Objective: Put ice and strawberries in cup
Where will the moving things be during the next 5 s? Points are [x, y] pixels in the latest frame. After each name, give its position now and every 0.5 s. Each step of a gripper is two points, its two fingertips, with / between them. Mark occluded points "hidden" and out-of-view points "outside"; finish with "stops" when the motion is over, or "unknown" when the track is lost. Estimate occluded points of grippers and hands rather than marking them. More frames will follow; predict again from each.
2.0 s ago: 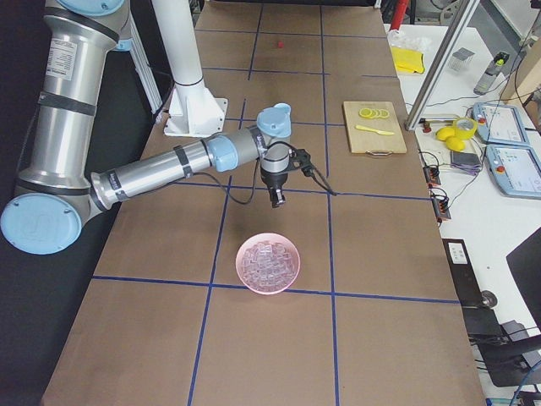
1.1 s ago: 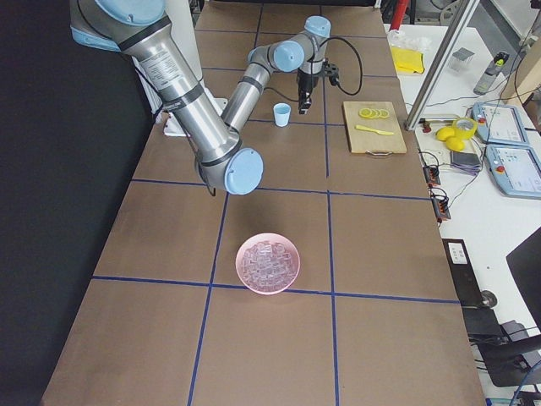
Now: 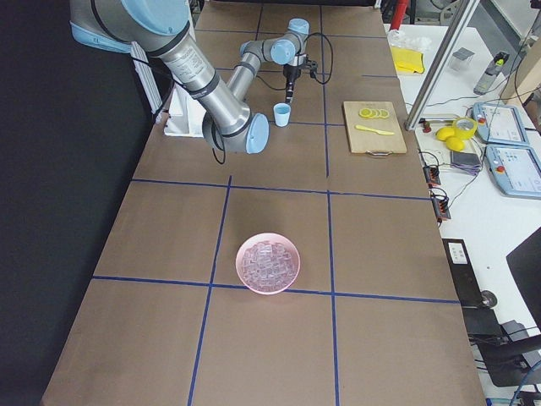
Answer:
right gripper: [288, 103]/[289, 101] [286, 105]/[286, 103] [283, 108]/[284, 105] [282, 109]/[282, 106] [281, 109]/[282, 106] [281, 109]/[282, 105] [289, 115]/[292, 111] [298, 121]/[301, 116] [309, 142]/[314, 137] [321, 173]/[329, 169] [327, 191]/[336, 187]
left gripper: outside outside outside outside outside outside outside outside [294, 18]/[294, 15] [286, 32]/[287, 29] [281, 44]/[281, 41]

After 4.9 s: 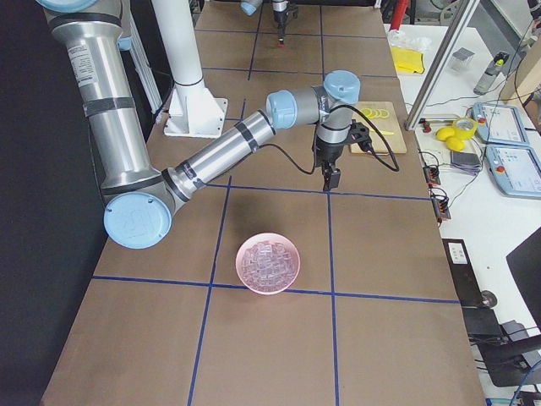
red strawberry: [280, 44] [280, 44] [280, 44] [279, 43] [279, 42] [287, 44] [296, 45] [290, 65] [283, 85] [281, 97] hidden
right gripper: [327, 191]/[336, 187] [327, 192]/[336, 187] [326, 193]/[336, 188] [327, 193]/[336, 188] [327, 197]/[337, 193] [329, 232]/[338, 228] [330, 266]/[339, 263] [324, 285]/[332, 282] [318, 299]/[326, 296] stops
left gripper: [281, 44]/[281, 41] [280, 45]/[281, 42] [279, 46]/[280, 43] [279, 46]/[279, 43] [279, 44]/[279, 42] [287, 46]/[287, 43] [296, 47]/[296, 45] [290, 67]/[290, 64] [283, 87]/[283, 84] [281, 99]/[281, 97] [281, 106]/[281, 103]

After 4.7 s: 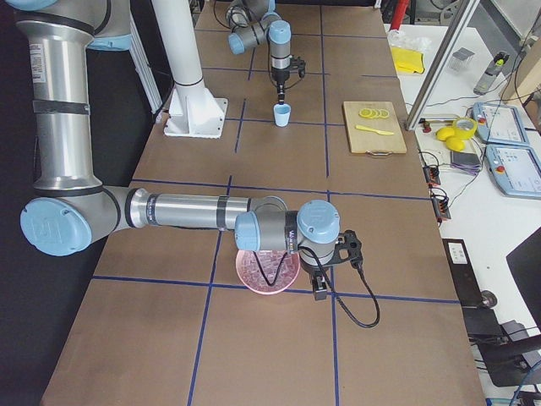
right gripper: [317, 300]/[325, 298] [317, 300]/[325, 298] [317, 300]/[325, 298] [317, 300]/[326, 298] [318, 300]/[326, 298] [319, 298]/[328, 296] [322, 296]/[331, 294] [324, 294]/[333, 291] [325, 292]/[334, 289] [323, 296]/[332, 294] [320, 300]/[329, 298]
left gripper: [281, 105]/[281, 102] [281, 107]/[281, 103] [281, 108]/[281, 104] [283, 106]/[283, 102] [285, 100]/[285, 96] [296, 76]/[296, 72] [308, 47]/[309, 44] [317, 28]/[318, 25] outside outside outside

